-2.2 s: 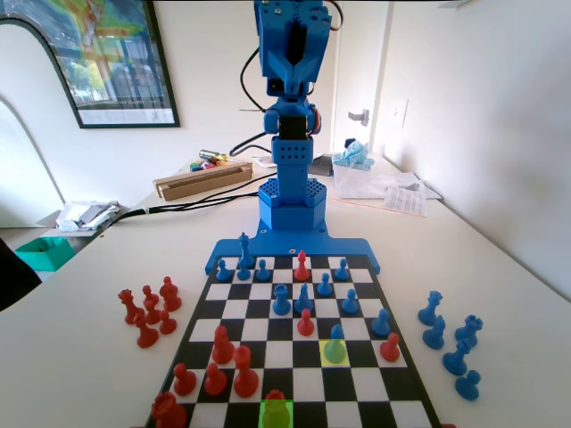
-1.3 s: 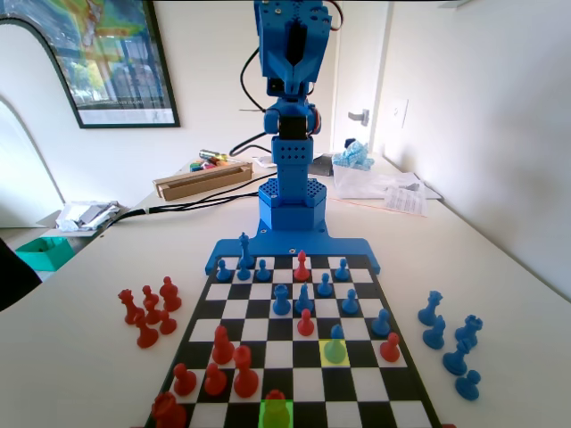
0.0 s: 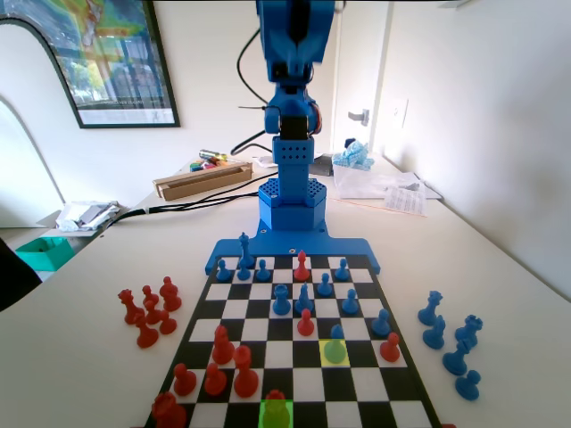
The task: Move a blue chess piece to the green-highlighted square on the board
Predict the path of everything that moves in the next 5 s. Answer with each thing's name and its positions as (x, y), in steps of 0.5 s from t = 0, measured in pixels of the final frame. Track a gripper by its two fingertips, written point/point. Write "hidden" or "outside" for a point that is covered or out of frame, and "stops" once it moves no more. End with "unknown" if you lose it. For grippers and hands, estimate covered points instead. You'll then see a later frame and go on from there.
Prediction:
red chess rook: (276, 412) (276, 412) (276, 412) (276, 412) (276, 412) hidden hidden hidden hidden hidden (215, 333)
gripper: (298, 101)/(298, 101) (283, 116)/(283, 116) (244, 245)/(244, 245) (212, 395)/(212, 395) (251, 420)/outside outside (279, 425)/outside (286, 426)/outside outside outside (269, 398)/(262, 404)

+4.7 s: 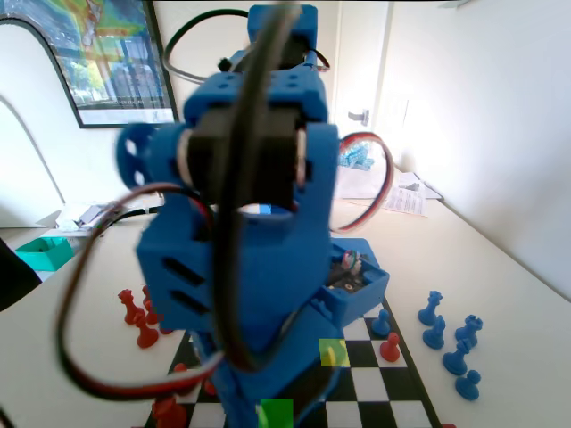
red chess rook: hidden (215, 333) (109, 226) (81, 194) (100, 236) (133, 264) (154, 276) stops
gripper: outside (234, 353)/(226, 359) (116, 239)/(107, 241) (93, 207)/(86, 208) (104, 254)/(98, 255) (157, 283)/(153, 285) (162, 286)/(154, 290) (166, 270)/(152, 277) (159, 244)/(144, 250) (255, 264)/(238, 273) (355, 282)/(346, 294)

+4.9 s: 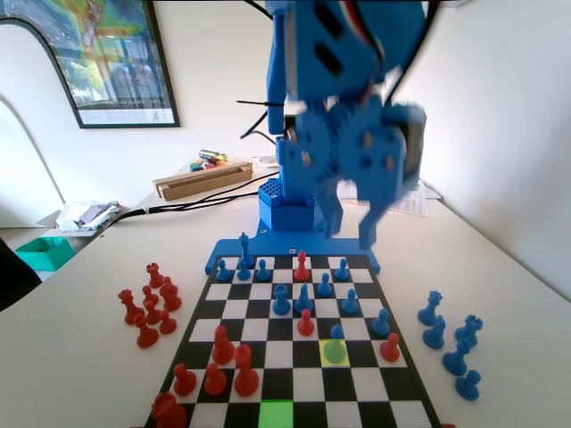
blue chess bishop: (335, 345) (335, 345) (335, 345) (335, 345) (335, 345) (334, 343) (323, 346) (286, 370) hidden hidden hidden
gripper: (356, 274)/(346, 285) (354, 318)/(343, 336) (341, 341)/(329, 362) (341, 347)/(331, 367) (341, 348)/(332, 365) (340, 346)/(338, 351) (339, 350)/(337, 353) (304, 382)/(301, 385) (285, 417)/(282, 421) (290, 416)/(287, 420) (289, 426)/outside

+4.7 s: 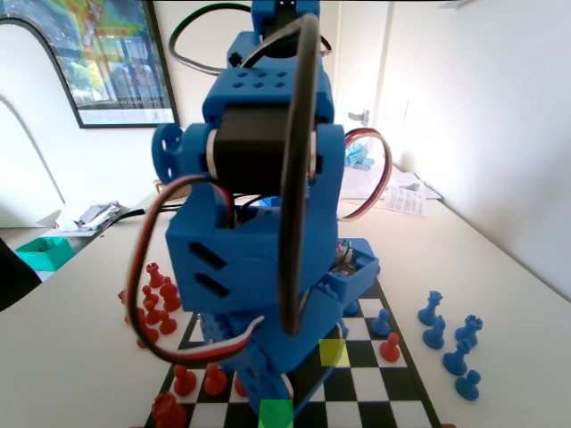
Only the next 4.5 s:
gripper: (289, 422)/(286, 425) (289, 426)/outside (295, 358)/(288, 367) (294, 134)/(294, 134) (288, 100)/(288, 100) (297, 139)/(297, 139) (297, 146)/(297, 146) (297, 123)/(297, 123) stops

